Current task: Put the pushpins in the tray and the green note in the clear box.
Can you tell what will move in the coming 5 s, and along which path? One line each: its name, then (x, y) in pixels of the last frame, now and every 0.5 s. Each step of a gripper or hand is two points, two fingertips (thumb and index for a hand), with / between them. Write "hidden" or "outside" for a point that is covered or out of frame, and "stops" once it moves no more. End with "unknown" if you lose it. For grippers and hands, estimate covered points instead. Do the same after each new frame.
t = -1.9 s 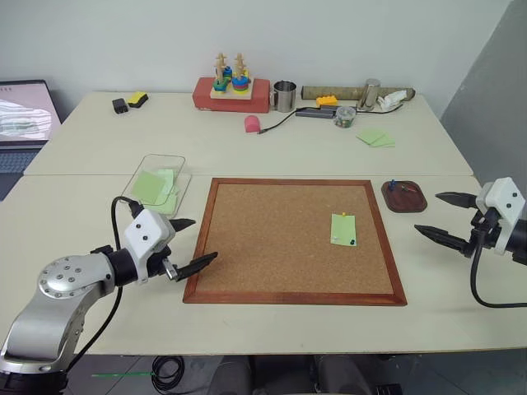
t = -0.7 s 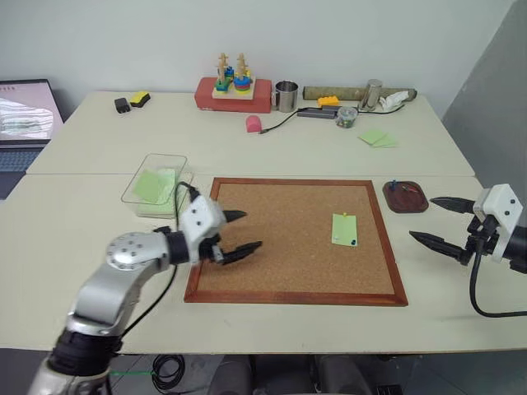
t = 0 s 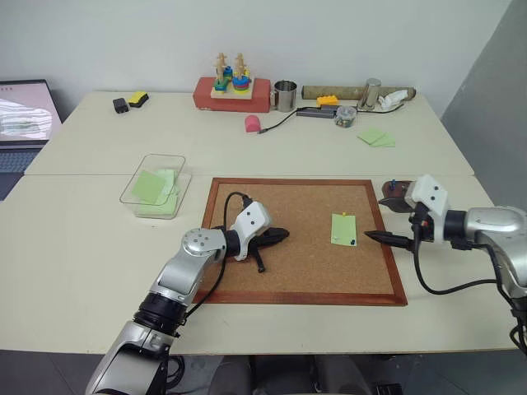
yellow pushpin: (343, 214) (343, 214) (343, 214) (346, 210) (349, 205) (352, 201) hidden hidden hidden (404, 197) (404, 197)
right gripper: (378, 202)/(363, 233) (357, 198)/(344, 224) (346, 205)/(340, 217) (346, 205)/(342, 212) (348, 202)/(345, 207) (351, 198)/(348, 202) (382, 190)/(380, 194) (401, 190)/(399, 196) (387, 202)/(374, 223) (357, 228)/(348, 252) (350, 237)/(346, 250)
human hand: outside outside outside outside outside (8, 192)/(13, 184) (12, 186)/(19, 177) (17, 178)/(26, 167) (21, 173)/(31, 161) outside outside

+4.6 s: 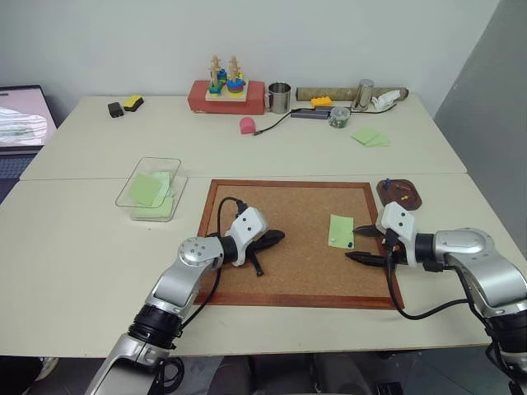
dark blue pushpin: (350, 244) (350, 244) (357, 236) (373, 214) (389, 192) stops
right gripper: (352, 230)/(344, 254) (350, 239)/(347, 248) (356, 233)/(354, 237) (372, 212)/(371, 216) (386, 192)/(384, 198) (370, 202)/(363, 218) (353, 211)/(342, 238) (336, 228)/(327, 246) (329, 239)/(328, 242) stops

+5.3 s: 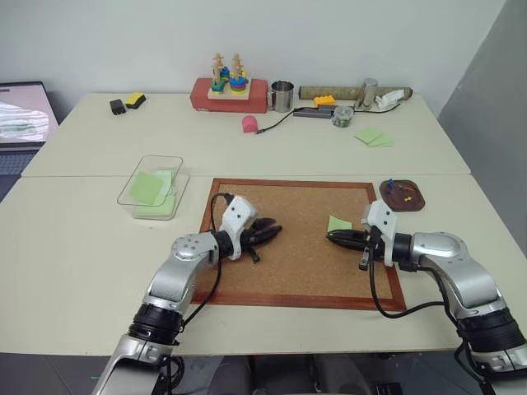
white pushpin: (330, 235) (327, 237) (323, 240) (317, 241) (312, 244) (324, 226) (364, 191) (395, 195) stops
green note: (339, 230) (336, 228) (331, 225) (324, 220) (317, 222) (308, 216) (293, 208) (295, 216) (254, 191) (187, 166) (150, 172)
left gripper: (276, 221)/(282, 227) (291, 215)/(299, 221) (310, 218)/(314, 221) (317, 217)/(320, 220) (318, 215)/(319, 216) (307, 207)/(309, 209) (292, 198)/(293, 200) (296, 207)/(296, 208) (254, 182)/(255, 184) (185, 157)/(186, 160) (141, 151)/(153, 156)
right gripper: (328, 233)/(326, 237) (324, 235)/(323, 239) (320, 238)/(319, 242) (314, 239)/(313, 243) (308, 242)/(308, 246) (321, 224)/(320, 228) (362, 188)/(361, 193) (395, 193)/(394, 197) (377, 173)/(370, 196) (344, 153)/(333, 189) (323, 145)/(311, 181)

